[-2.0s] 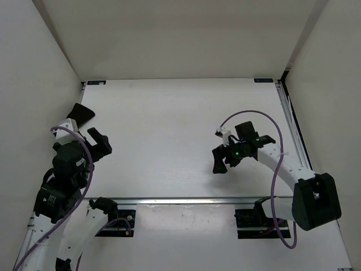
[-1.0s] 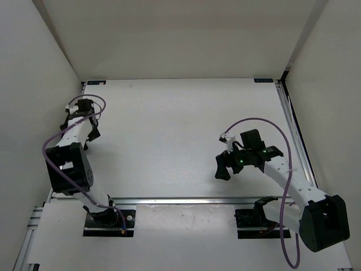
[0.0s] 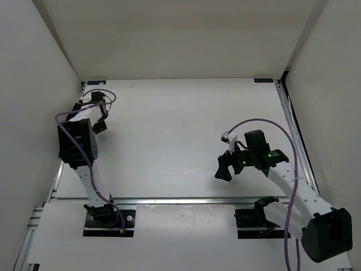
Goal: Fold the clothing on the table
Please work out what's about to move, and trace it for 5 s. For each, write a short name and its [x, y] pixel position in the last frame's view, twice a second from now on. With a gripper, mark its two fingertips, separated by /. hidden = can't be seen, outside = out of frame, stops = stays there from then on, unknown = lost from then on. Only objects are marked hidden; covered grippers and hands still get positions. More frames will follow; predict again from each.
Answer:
black garment: [80, 116] [80, 116] [80, 117] [157, 134] [166, 135] [171, 136] [173, 136] [172, 136] [170, 136] [179, 126] [208, 129]
robot's left gripper: [78, 137]/[94, 133] [74, 141]/[88, 138] [83, 142]/[83, 142] [146, 134]/[163, 137] [143, 144]/[162, 146] [133, 155]/[151, 153] [120, 156]/[137, 151] stops
robot's right gripper: [215, 175]/[225, 164] [215, 175]/[225, 164] [216, 175]/[226, 164] [223, 163]/[237, 153] [220, 156]/[234, 146] [198, 145]/[206, 140] [183, 144]/[192, 143] [180, 142]/[186, 142] [176, 137]/[176, 137] [191, 105]/[191, 105] [236, 143]/[250, 144]

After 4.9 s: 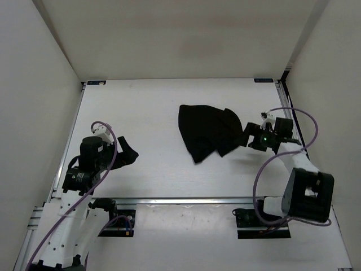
black garment: [208, 129] [208, 129] [208, 129] [209, 129] [209, 129] [209, 130] [208, 131] [207, 136] stops
robot's left gripper: [121, 158]/[137, 154] [158, 166]/[173, 162] [179, 164]/[190, 156] [199, 157]/[208, 150] [196, 155]/[196, 155] [195, 156]/[195, 156] [192, 155]/[192, 155] [183, 160]/[192, 156] [164, 163]/[178, 158] [173, 154]/[189, 156] [173, 162]/[189, 164]
robot's right gripper: [235, 141]/[248, 144] [227, 148]/[241, 146] [222, 154]/[236, 148] [229, 149]/[244, 144] [218, 166]/[232, 157] [224, 164]/[235, 150] [234, 155]/[234, 155] [246, 170]/[248, 166] [241, 164]/[253, 155] [235, 155]/[251, 152] [231, 163]/[242, 168]

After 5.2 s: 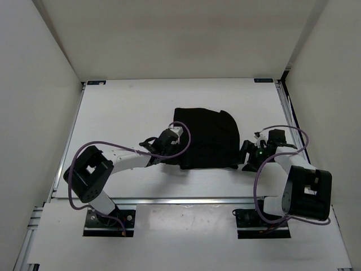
black garment: [206, 139] [206, 139] [205, 139] [204, 129] [205, 112] [197, 127] [188, 150] [184, 159] [183, 157] [183, 152] [181, 147]
robot's left gripper: [174, 161]/[190, 163] [180, 158]/[195, 159] [185, 162]/[185, 162] [182, 115]/[182, 115] [186, 98]/[186, 98] [167, 166]/[167, 166] [152, 172]/[152, 172] [153, 165]/[153, 165] [154, 160]/[154, 160] [154, 152]/[154, 152] [153, 144]/[153, 144]
robot's right gripper: [232, 163]/[242, 169] [231, 160]/[242, 165] [231, 159]/[231, 159] [230, 121]/[230, 121] [241, 96]/[241, 96] [223, 165]/[223, 165] [224, 166]/[224, 166] [222, 168]/[222, 168] [218, 169]/[218, 169] [219, 155]/[219, 155] [216, 142]/[216, 142]

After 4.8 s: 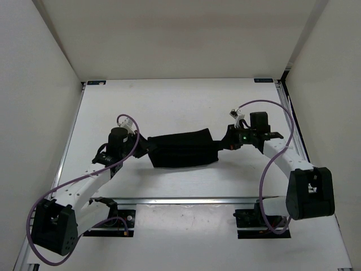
black garment: [183, 148] [177, 143] [171, 141] [171, 141] [171, 141] [171, 142] [171, 143] [172, 144] [172, 144] [179, 154] [182, 157]
robot's left gripper: [155, 146]/[155, 146] [148, 142]/[149, 141] [131, 134]/[143, 126] [148, 144]/[164, 141] [151, 136]/[166, 133] [148, 135]/[163, 132] [147, 134]/[162, 131] [146, 136]/[161, 133] [145, 137]/[160, 134] [146, 137]/[160, 133] [168, 144]/[183, 144]
robot's right gripper: [218, 145]/[218, 145] [207, 131]/[207, 131] [214, 123]/[224, 120] [198, 155]/[206, 142] [195, 138]/[202, 127] [196, 140]/[202, 132] [195, 143]/[197, 138] [198, 149]/[200, 146] [199, 148]/[199, 148] [204, 169]/[206, 165] [211, 158]/[218, 148]

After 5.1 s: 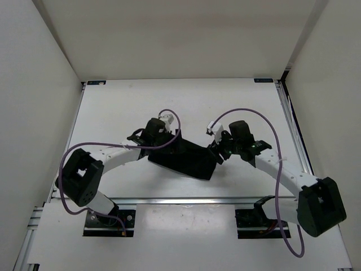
black garment: [182, 157] [183, 157] [183, 155] [183, 154] [182, 153] [183, 152] [184, 152] [186, 153] [186, 154] [187, 153] [188, 151]
robot's left gripper: [170, 149]/[185, 149] [171, 160]/[186, 160] [173, 159]/[187, 160] [171, 159]/[186, 159] [168, 158]/[183, 158] [167, 156]/[182, 156] [147, 134]/[163, 134] [152, 133]/[167, 139] [163, 129]/[173, 138] [168, 133]/[169, 134] [169, 131]/[169, 131]
robot's right gripper: [210, 157]/[217, 147] [205, 157]/[211, 147] [208, 153]/[213, 145] [206, 145]/[210, 138] [204, 143]/[205, 141] [206, 136]/[206, 136] [202, 147]/[202, 147] [205, 146]/[205, 146] [206, 145]/[206, 145] [206, 144]/[206, 144] [209, 142]/[209, 142]

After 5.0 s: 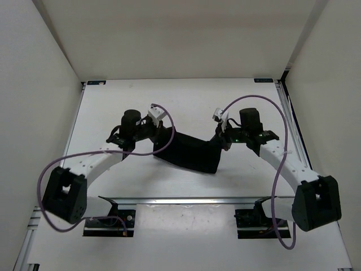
black garment: [188, 151] [184, 155] [180, 163] [181, 161] [181, 161] [180, 161] [179, 158] [179, 153] [177, 151] stops
robot's left gripper: [169, 131]/[169, 131] [160, 146]/[160, 146] [154, 155]/[154, 155] [152, 154]/[152, 154] [150, 155]/[150, 155] [148, 153]/[148, 153] [149, 148]/[149, 148] [148, 144]/[148, 144] [133, 141]/[148, 138] [155, 146]/[170, 148] [162, 148]/[163, 148]
robot's right gripper: [209, 142]/[209, 142] [215, 157]/[215, 157] [214, 170]/[214, 170] [215, 156]/[215, 156] [212, 152]/[212, 152] [209, 145]/[209, 145] [208, 139]/[208, 139] [204, 131]/[204, 131] [200, 122]/[212, 115] [203, 140]/[209, 134] [191, 148]/[191, 148]

